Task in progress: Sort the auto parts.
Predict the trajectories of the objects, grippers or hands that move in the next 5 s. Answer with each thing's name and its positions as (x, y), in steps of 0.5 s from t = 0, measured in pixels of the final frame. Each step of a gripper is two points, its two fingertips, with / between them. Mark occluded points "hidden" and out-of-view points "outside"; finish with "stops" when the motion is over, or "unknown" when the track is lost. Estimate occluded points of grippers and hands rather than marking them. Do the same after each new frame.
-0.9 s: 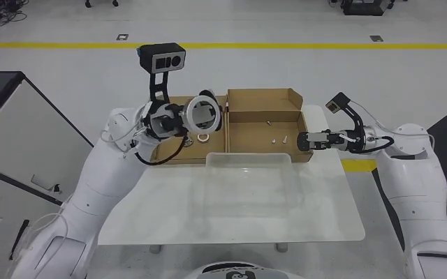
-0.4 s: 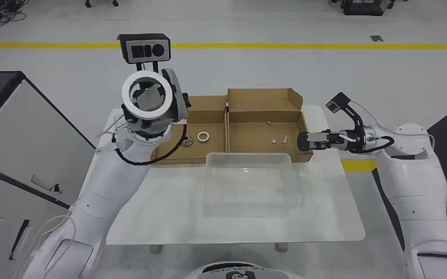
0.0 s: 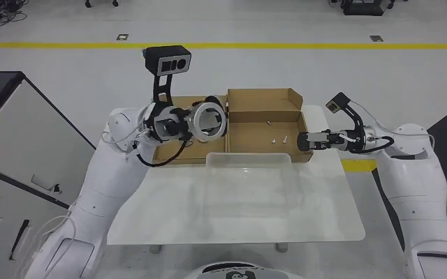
white ring: (208, 121) (154, 96) (187, 101) (215, 109) (214, 118) (200, 114) (188, 120) (177, 129) (171, 136) (172, 139) (173, 142)
robot's left gripper: (226, 117)/(225, 118) (179, 93)/(177, 93) (182, 93)/(180, 93) (228, 109)/(228, 109) (214, 116)/(214, 116) (193, 110)/(194, 110) (187, 113)/(188, 113) (170, 126)/(170, 127) (163, 136)/(163, 136) (163, 140)/(163, 140) (155, 136)/(172, 145)

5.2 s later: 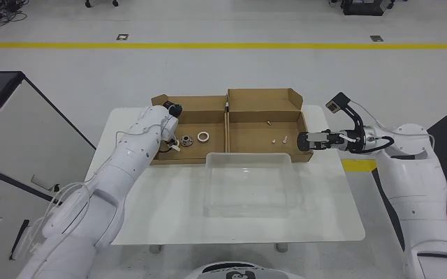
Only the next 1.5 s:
robot's left gripper: (152, 131)/(176, 144) (161, 113)/(193, 128) (190, 118)/(210, 144) (194, 123)/(208, 152)

